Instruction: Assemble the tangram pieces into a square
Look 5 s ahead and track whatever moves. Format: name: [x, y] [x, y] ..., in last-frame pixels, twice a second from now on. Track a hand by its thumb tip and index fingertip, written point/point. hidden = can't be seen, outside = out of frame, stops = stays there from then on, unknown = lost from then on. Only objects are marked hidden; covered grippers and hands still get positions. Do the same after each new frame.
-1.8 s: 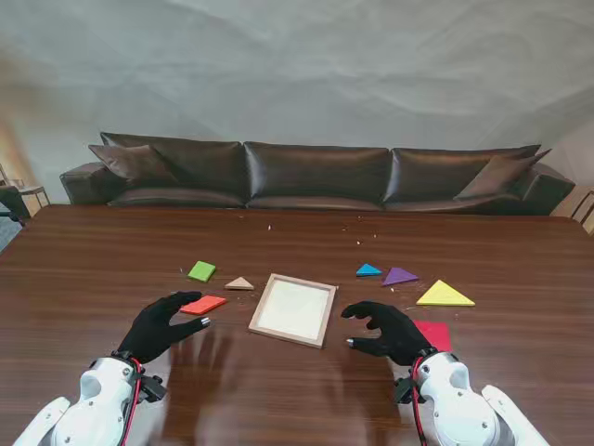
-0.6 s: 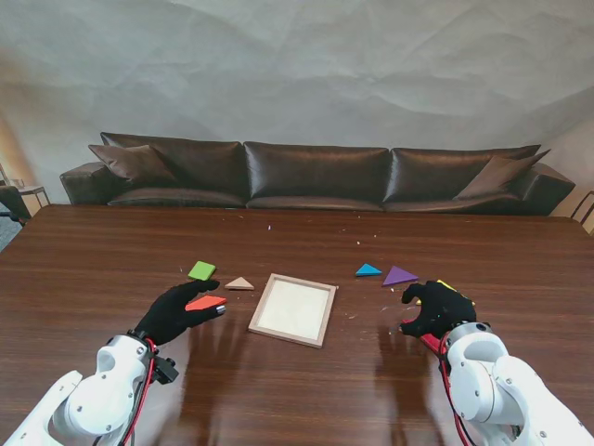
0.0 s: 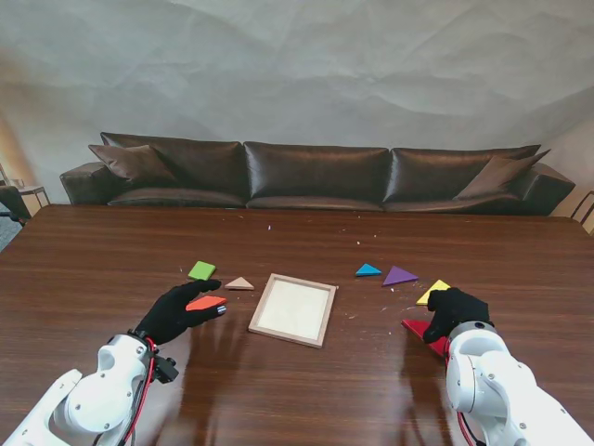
large red triangle: [432, 334] [432, 334] [432, 334] [432, 334] [436, 335] [440, 334] [439, 330] [405, 320] [336, 305] [297, 303] [287, 311]
left robot hand: [225, 309]/[220, 283] [225, 313]/[221, 287] [226, 316]/[222, 292] [227, 317]/[223, 294] [228, 319]/[223, 296] [228, 321]/[224, 298] [229, 320]/[225, 298] [234, 312]/[230, 292] [234, 306]/[230, 286] [230, 305]/[225, 286] [230, 302]/[225, 284]
right robot hand: [426, 339]/[430, 308] [430, 343]/[438, 316] [427, 348]/[439, 321] [427, 345]/[437, 321] [429, 344]/[437, 321] [431, 343]/[438, 321] [431, 342]/[434, 318] [403, 334]/[399, 307] [338, 319]/[328, 291] [299, 316]/[286, 289] [291, 322]/[277, 296]

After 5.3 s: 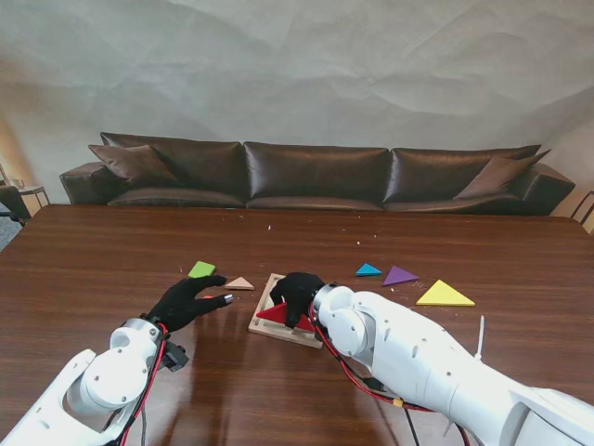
robot's right hand: [289, 323] [290, 323] [290, 321] [288, 315] [287, 315] [286, 315] [284, 311] [284, 311] [284, 315] stops

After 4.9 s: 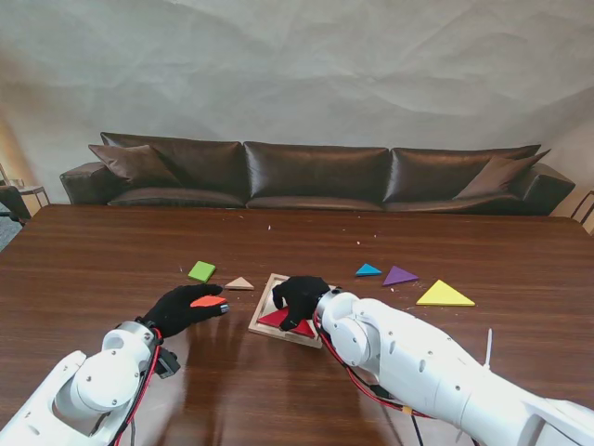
right robot hand: [283, 329]/[278, 307] [284, 329]/[280, 308] [283, 332]/[279, 310] [291, 322]/[287, 299] [333, 281]/[333, 255] [396, 289]/[395, 264] [425, 299]/[421, 273] [437, 304]/[432, 277] [440, 308]/[432, 281] [440, 306]/[432, 283] [438, 304]/[431, 282]

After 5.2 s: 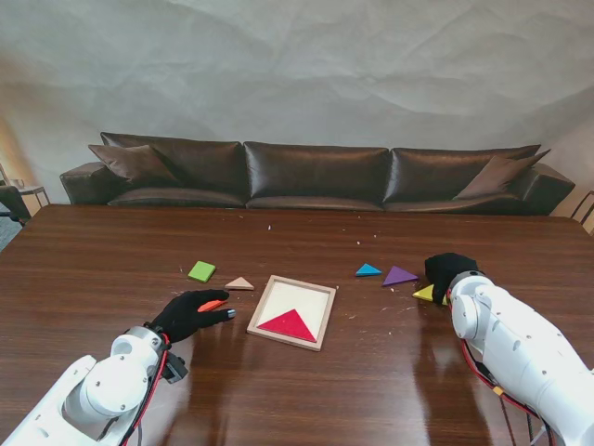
large yellow triangle: [441, 295] [441, 295] [443, 294] [444, 292] [442, 297] [421, 300] [367, 297] [326, 299] [308, 303] [302, 305] [303, 307]
right robot hand: [437, 303]/[431, 282] [436, 306]/[431, 281] [437, 306]/[431, 281] [439, 302]/[431, 281] [439, 307]/[427, 287] [420, 310]/[404, 290] [368, 307]/[348, 289] [330, 310]/[306, 295] [316, 314]/[288, 300] [311, 317]/[282, 304] [312, 318]/[284, 307]

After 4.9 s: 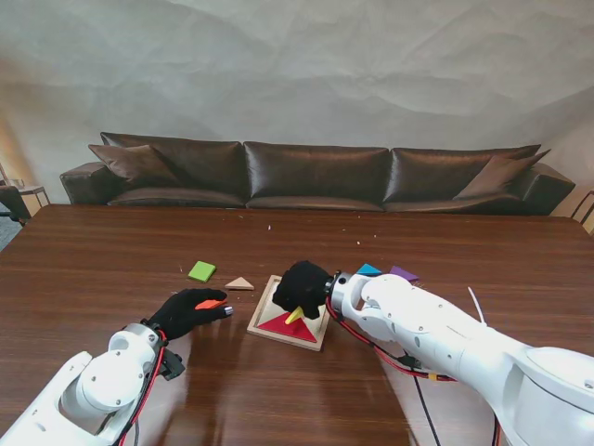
right robot hand: [312, 318]/[283, 307] [315, 319]/[286, 308] [315, 321]/[284, 313] [314, 324]/[283, 317] [314, 325]/[280, 318] [314, 325]/[279, 318] [312, 326]/[274, 317] [309, 327]/[271, 314] [307, 328]/[270, 313] [303, 325]/[271, 312] [301, 324]/[275, 312]

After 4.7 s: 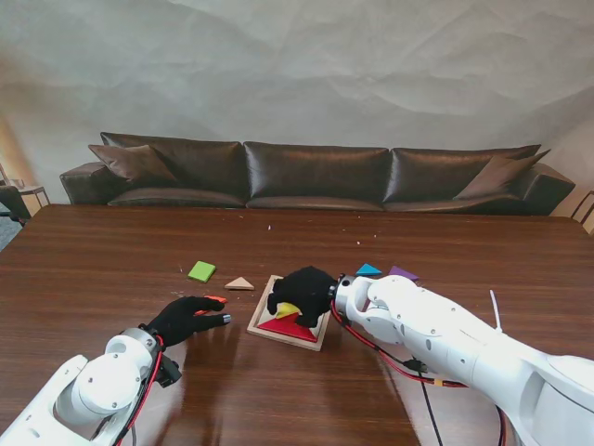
large yellow triangle: [295, 304] [298, 304] [300, 304] [301, 304] [302, 305] [304, 305] [308, 307] [313, 308] [315, 310] [317, 311] [319, 313]
right robot hand: [301, 323]/[272, 312] [301, 324]/[278, 313] [302, 325]/[283, 313] [304, 324]/[284, 311] [306, 323]/[285, 309] [307, 324]/[286, 311] [310, 325]/[290, 313] [315, 325]/[296, 314] [318, 326]/[299, 315] [321, 328]/[303, 317] [327, 330]/[308, 318]

